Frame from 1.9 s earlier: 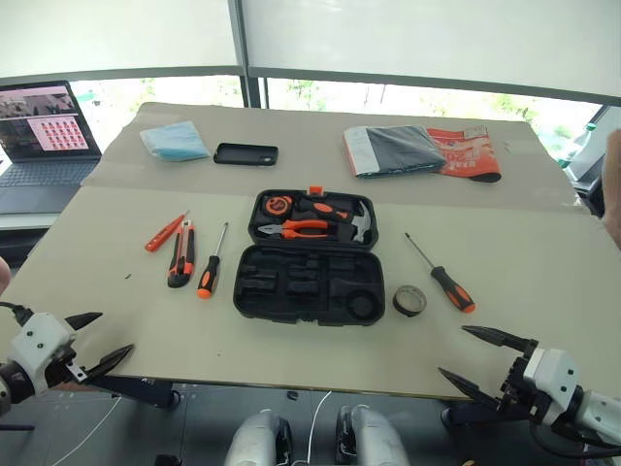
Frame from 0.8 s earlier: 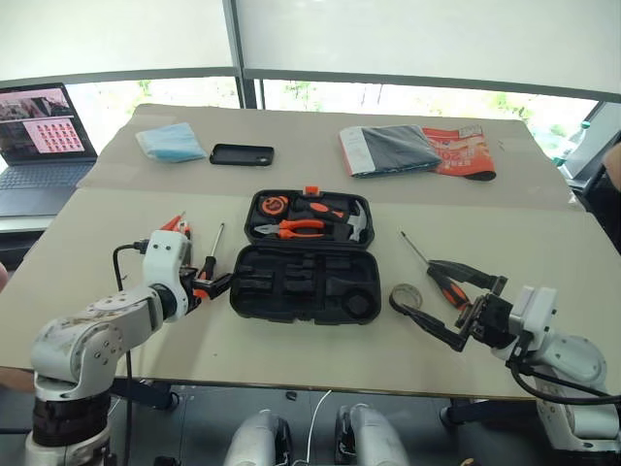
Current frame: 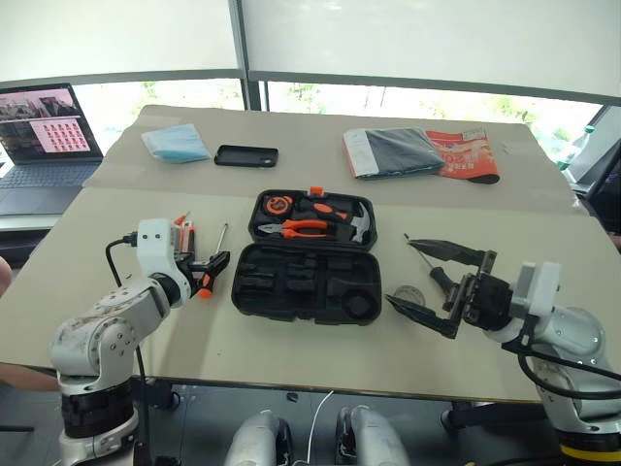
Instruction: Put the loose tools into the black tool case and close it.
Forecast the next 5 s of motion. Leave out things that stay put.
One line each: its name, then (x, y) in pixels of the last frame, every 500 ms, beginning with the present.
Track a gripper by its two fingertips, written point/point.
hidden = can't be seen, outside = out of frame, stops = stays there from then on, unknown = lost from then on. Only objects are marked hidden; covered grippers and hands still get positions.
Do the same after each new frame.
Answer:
black tool case: (309, 257) (309, 257) (312, 257) (316, 256) (315, 256) (316, 256) (316, 256) (315, 256) (324, 258) stops
black and orange screwdriver: (212, 266) (212, 266) (216, 265) (237, 223) (305, 249) (308, 256) (307, 256) (307, 257) (316, 259) stops
black and orange screwdriver: (443, 280) (444, 280) (448, 281) (453, 282) (453, 281) (452, 281) (452, 281) (450, 281) (459, 284) stops
orange voltage tester pen: (166, 232) (167, 232) (170, 231) (175, 229) (173, 228) (172, 229) (172, 229) (171, 230) (183, 229) stops
orange and black utility knife: (182, 255) (187, 255) (191, 254) (195, 251) (193, 251) (192, 251) (193, 251) (191, 251) (201, 250) stops
roll of black tape: (408, 301) (409, 302) (413, 303) (417, 304) (417, 304) (417, 302) (418, 302) (417, 301) (424, 305) stops
left gripper: (217, 263)/(230, 252) (210, 276)/(232, 269) (212, 272)/(225, 271) (238, 221)/(246, 232) (290, 244)/(290, 253) (295, 251)/(295, 260) (295, 251)/(295, 259) (307, 249)/(307, 255) (321, 250)/(321, 255) (323, 243)/(322, 248) (322, 256)/(322, 261)
right gripper: (407, 242)/(384, 295) (405, 244)/(383, 296) (407, 244)/(384, 295) (421, 242)/(396, 293) (433, 246)/(406, 296) (431, 253)/(404, 301) (428, 253)/(401, 301) (426, 257)/(398, 303) (433, 264)/(404, 305) stops

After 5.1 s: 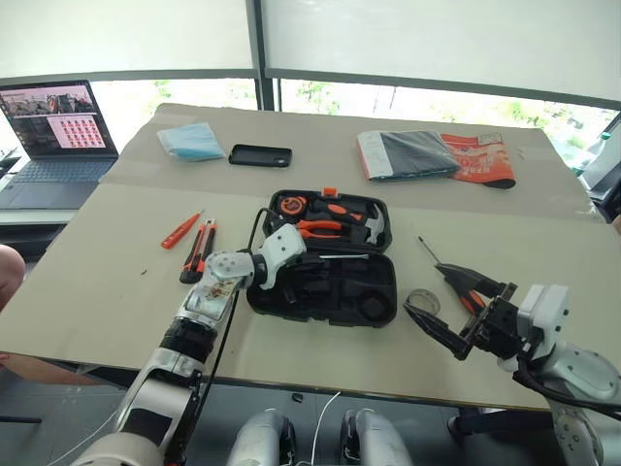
black tool case: (322, 258) (320, 258) (322, 259) (316, 258) (311, 257) (312, 257) (311, 257) (309, 256) (304, 256) stops
black and orange screwdriver: (314, 257) (312, 258) (314, 260) (308, 259) (303, 259) (303, 259) (301, 259) (299, 259) (294, 258) stops
black and orange screwdriver: (458, 283) (456, 282) (458, 284) (452, 281) (447, 279) (419, 278) (369, 276) (319, 275) (324, 269) stops
orange voltage tester pen: (180, 231) (178, 231) (181, 231) (173, 233) (168, 233) (168, 232) (165, 233) (162, 234) (157, 236) stops
orange and black utility knife: (199, 252) (196, 252) (199, 253) (193, 254) (189, 255) (189, 254) (186, 254) (182, 254) (178, 256) stops
roll of black tape: (422, 305) (421, 304) (422, 305) (417, 302) (412, 300) (413, 301) (412, 301) (410, 301) (405, 298) stops
left gripper: (322, 259)/(322, 264) (321, 250)/(320, 255) (322, 255)/(321, 260) (254, 260)/(255, 298) (261, 256)/(263, 304) (258, 259)/(265, 307) (241, 265)/(252, 310) (224, 271)/(238, 313) (226, 273)/(243, 315) (233, 276)/(248, 317) (229, 282)/(245, 322)
right gripper: (434, 265)/(404, 304) (434, 269)/(403, 307) (434, 272)/(404, 310) (537, 347)/(494, 366) (523, 298)/(485, 318) (457, 277)/(433, 294) (398, 272)/(385, 288) (339, 266)/(337, 283) (338, 259)/(339, 278) (341, 259)/(342, 278) (326, 236)/(326, 259)

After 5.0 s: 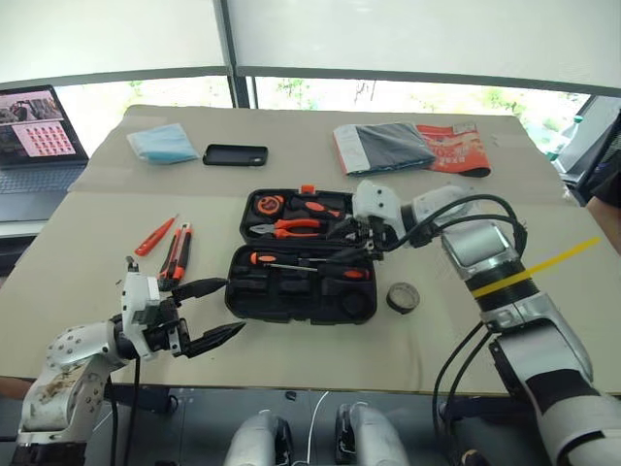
orange voltage tester pen: (155, 237) (155, 237) (152, 240) (154, 237) (155, 236) (156, 234) (160, 218) (166, 199) (215, 215) (270, 265) (277, 274)
left gripper: (229, 282)/(245, 322) (228, 280)/(244, 320) (222, 279)/(242, 317) (195, 266)/(215, 291) (174, 251)/(191, 264) (152, 236)/(167, 236) (158, 227)/(173, 228) (164, 204)/(172, 209) (207, 216)/(211, 226) (258, 258)/(261, 272) (266, 265)/(268, 282)
right gripper: (326, 236)/(326, 259) (310, 265)/(310, 269) (304, 266)/(304, 270) (326, 250)/(319, 266) (352, 228)/(336, 261) (378, 206)/(353, 255) (381, 212)/(357, 261) (385, 220)/(362, 268) (393, 231)/(371, 280) (395, 237)/(373, 285) (397, 238)/(373, 286)

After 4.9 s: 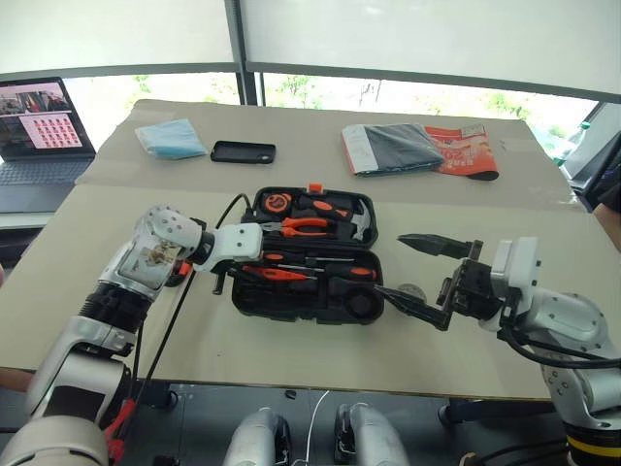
left gripper: (264, 267)/(267, 282) (275, 256)/(273, 284) (283, 266)/(281, 278) (287, 279)/(286, 283) (286, 274)/(285, 278) (287, 274)/(286, 279) (289, 277)/(288, 281) (293, 279)/(292, 283) (292, 274)/(292, 279) (292, 270)/(291, 275) (229, 264)/(243, 268)
right gripper: (397, 238)/(374, 285) (395, 241)/(373, 288) (395, 243)/(373, 289) (396, 248)/(374, 292) (396, 252)/(375, 296) (394, 253)/(373, 297) (392, 254)/(371, 298) (390, 254)/(369, 298) (389, 255)/(368, 299) (388, 255)/(368, 299) (389, 249)/(368, 295)

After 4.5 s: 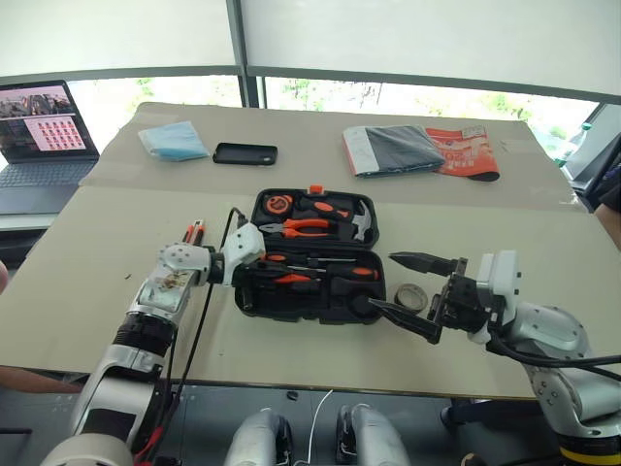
orange and black utility knife: (185, 253) (186, 253) (188, 253) (183, 253) (185, 249) (225, 245) (303, 289) (301, 293) (299, 297) (297, 303) (299, 304)
left gripper: (292, 270)/(291, 275) (229, 264)/(243, 268) (166, 259)/(195, 261) (153, 254)/(184, 256) (184, 242)/(202, 244) (223, 233)/(235, 247) (294, 281)/(296, 302) (295, 285)/(298, 305) (300, 280)/(303, 302) (312, 257)/(314, 284) (299, 283)/(298, 292)
right gripper: (388, 255)/(368, 299) (389, 249)/(368, 295) (389, 243)/(369, 292) (383, 235)/(363, 286) (374, 227)/(353, 277) (382, 241)/(364, 291) (397, 262)/(381, 313) (396, 261)/(379, 310) (396, 260)/(377, 308) (395, 262)/(377, 308) (397, 269)/(379, 314)

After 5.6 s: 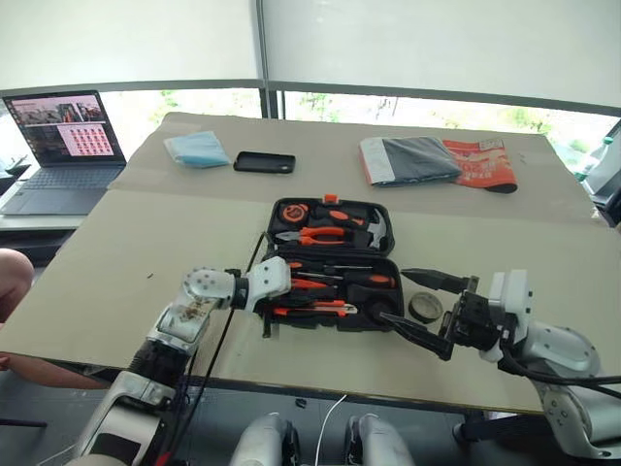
black tool case: (330, 264) (318, 264) (321, 263) (320, 263) (319, 262) (318, 261) (318, 261) (318, 261) (316, 261) (313, 260) (306, 265)
black and orange screwdriver: (320, 265) (309, 266) (311, 265) (309, 265) (308, 264) (308, 264) (308, 264) (308, 264) (307, 264) (302, 263) (295, 268)
black and orange screwdriver: (351, 278) (340, 278) (342, 277) (341, 277) (340, 276) (340, 276) (340, 276) (340, 276) (339, 276) (334, 274) (328, 280)
orange voltage tester pen: (299, 283) (288, 284) (291, 284) (290, 284) (289, 284) (288, 283) (288, 283) (288, 283) (286, 284) (283, 283) (276, 288)
orange and black utility knife: (310, 308) (300, 308) (303, 308) (302, 308) (301, 307) (300, 307) (300, 307) (300, 307) (299, 308) (295, 306) (287, 312)
roll of black tape: (425, 308) (415, 304) (418, 305) (417, 305) (418, 305) (420, 306) (404, 306) (387, 306) (373, 308) (368, 305) (360, 313)
left gripper: (312, 298)/(311, 303) (310, 305)/(309, 310) (298, 298)/(298, 310) (231, 266)/(234, 311) (252, 273)/(251, 324) (269, 278)/(267, 334) (266, 273)/(267, 328) (263, 269)/(268, 323) (259, 258)/(269, 306) (243, 257)/(247, 273) (241, 257)/(242, 262)
right gripper: (400, 271)/(379, 314) (411, 278)/(390, 317) (435, 291)/(412, 329) (488, 333)/(459, 364) (446, 318)/(428, 345) (414, 308)/(408, 323) (397, 304)/(393, 324) (380, 300)/(379, 324) (361, 297)/(364, 331) (371, 267)/(372, 280) (374, 266)/(374, 270)

